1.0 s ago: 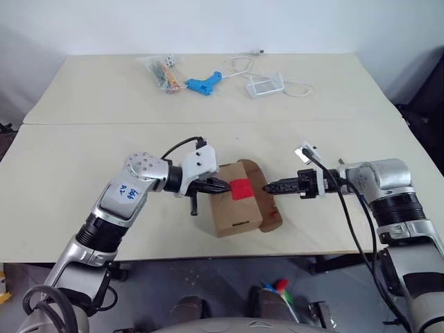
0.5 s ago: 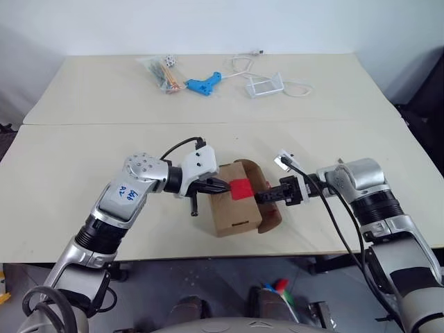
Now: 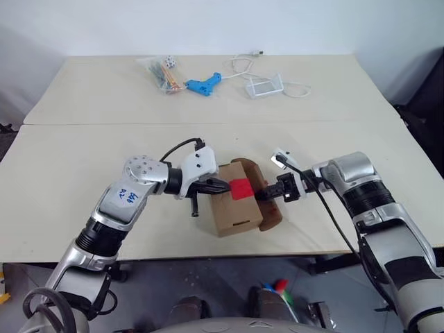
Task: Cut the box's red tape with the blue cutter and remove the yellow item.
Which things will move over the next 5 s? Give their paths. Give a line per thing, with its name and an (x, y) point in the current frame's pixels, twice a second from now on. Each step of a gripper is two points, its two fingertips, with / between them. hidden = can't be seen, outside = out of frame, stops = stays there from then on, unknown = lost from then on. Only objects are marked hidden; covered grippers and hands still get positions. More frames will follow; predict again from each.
cardboard box with red tape: (244, 197) (267, 191) (298, 178) (309, 170) (312, 168) (314, 171) (314, 171) (315, 170) (332, 168) (309, 178) (297, 185)
yellow and white egg-shaped toy: hidden hidden hidden hidden hidden hidden hidden hidden hidden (278, 195) (262, 200)
left gripper: (231, 189)/(230, 186) (253, 184)/(252, 181) (273, 171)/(273, 169) (277, 168)/(276, 165) (271, 175)/(270, 173) (273, 175)/(272, 172) (293, 157)/(291, 154) (303, 172)/(302, 169) (292, 178)/(291, 176) (256, 194)/(255, 191) (226, 189)/(221, 179)
right gripper: (253, 198)/(253, 195) (277, 187)/(277, 185) (305, 175)/(304, 173) (314, 163)/(313, 161) (315, 160)/(314, 158) (318, 162)/(317, 160) (317, 162)/(316, 160) (318, 162)/(317, 160) (348, 157)/(348, 155) (332, 172)/(331, 170) (322, 183)/(322, 181)

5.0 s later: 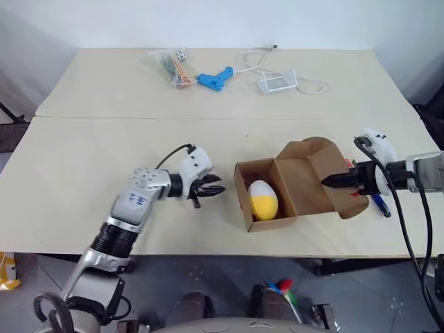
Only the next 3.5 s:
yellow and white egg-shaped toy: (262, 200) (259, 200) (261, 200) (263, 201) (263, 201) (238, 191) (173, 163) (113, 157)
left gripper: (226, 189)/(221, 179) (160, 206)/(148, 180) (135, 228)/(128, 201) (251, 190)/(246, 163) (267, 204)/(263, 186) (238, 189)/(236, 180) (169, 162)/(166, 156) (108, 157)/(105, 153)
right gripper: (322, 183)/(322, 181) (356, 164)/(371, 139) (337, 207)/(345, 163) (365, 212)/(381, 169) (354, 213)/(374, 171) (337, 210)/(358, 168) (303, 204)/(322, 161) (273, 202)/(287, 161)

